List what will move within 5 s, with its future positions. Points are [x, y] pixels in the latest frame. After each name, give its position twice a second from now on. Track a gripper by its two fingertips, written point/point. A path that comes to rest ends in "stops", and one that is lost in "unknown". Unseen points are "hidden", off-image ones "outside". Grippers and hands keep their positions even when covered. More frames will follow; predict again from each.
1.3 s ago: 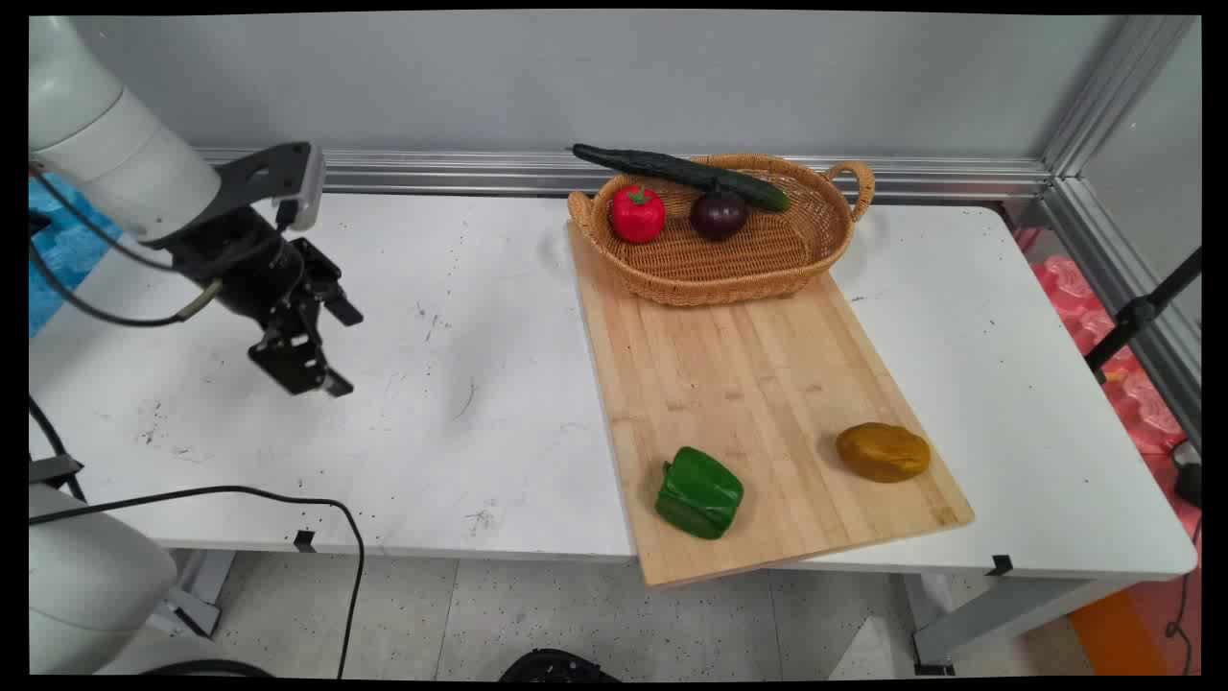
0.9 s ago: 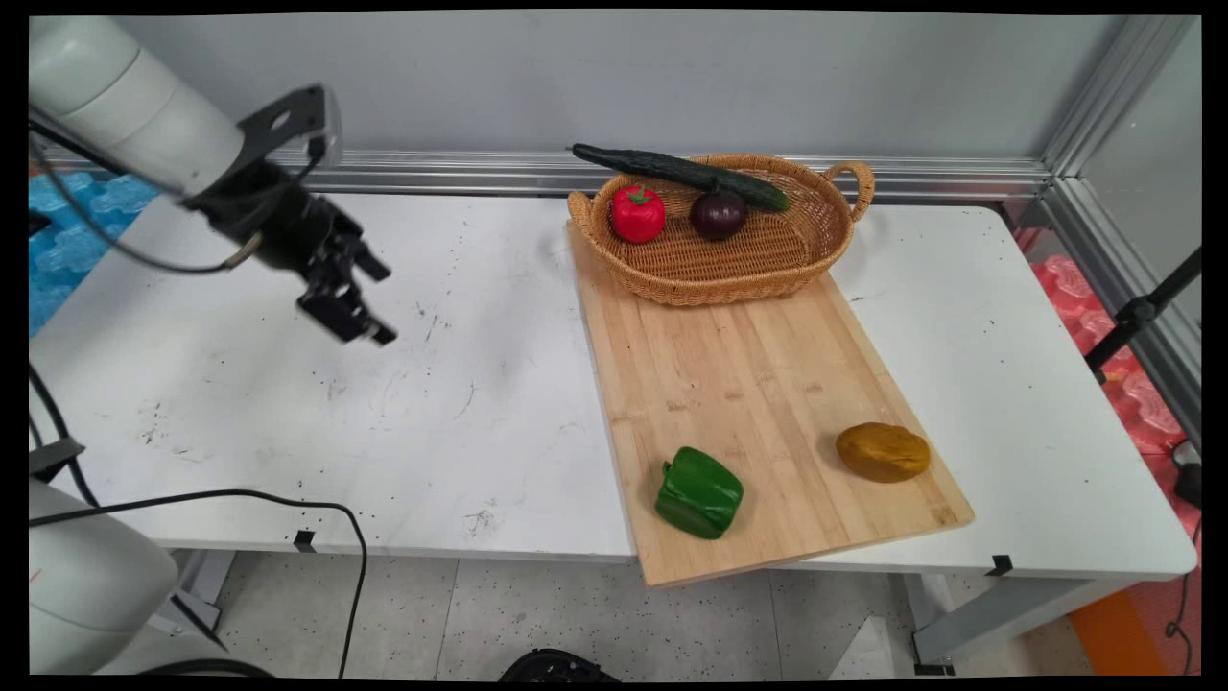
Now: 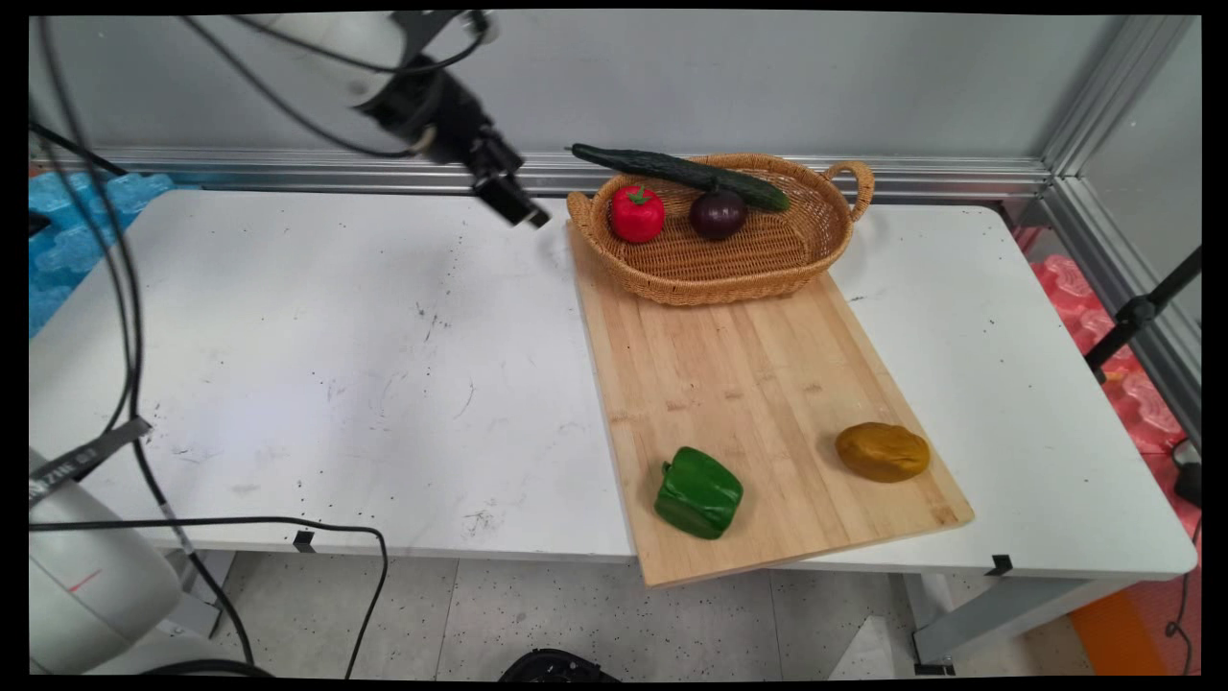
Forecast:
dark green cucumber: [685, 175] [685, 175] [685, 175] [685, 175] [685, 175] [685, 175] [686, 178] [689, 177] [692, 155] [690, 133] [685, 147]
black robot gripper: [541, 221]/[518, 167] [588, 211]/[571, 162] [634, 202]/[624, 157] [674, 196]/[669, 155] [684, 205]/[682, 165] [685, 213]/[686, 174] [683, 214]/[687, 179] [684, 212]/[689, 182] [686, 195]/[692, 166] [683, 174]/[689, 145] [680, 186]/[687, 157]

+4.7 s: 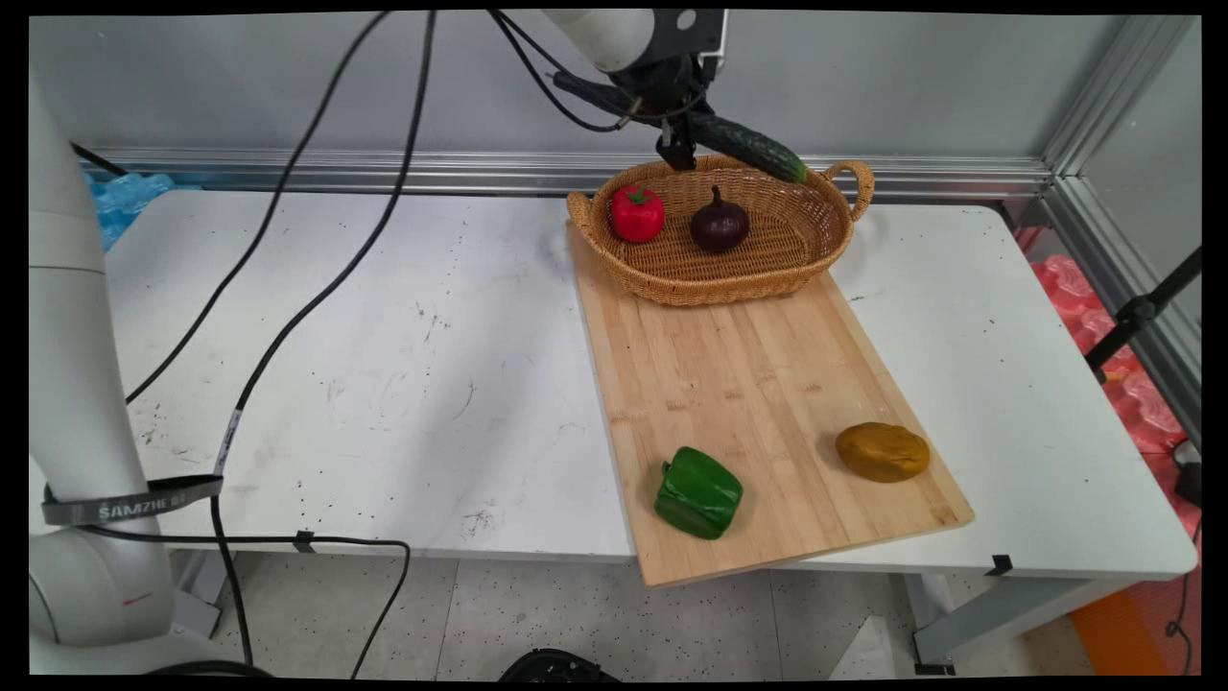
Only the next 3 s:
dark green cucumber: [689, 127] [683, 157] [683, 193] [700, 246] [732, 293] [745, 328] [749, 351]
black robot gripper: [681, 167]/[687, 138] [680, 196]/[687, 166] [686, 234]/[693, 200] [710, 287]/[713, 252] [746, 335]/[745, 300] [760, 369]/[759, 334] [759, 384]/[758, 351]

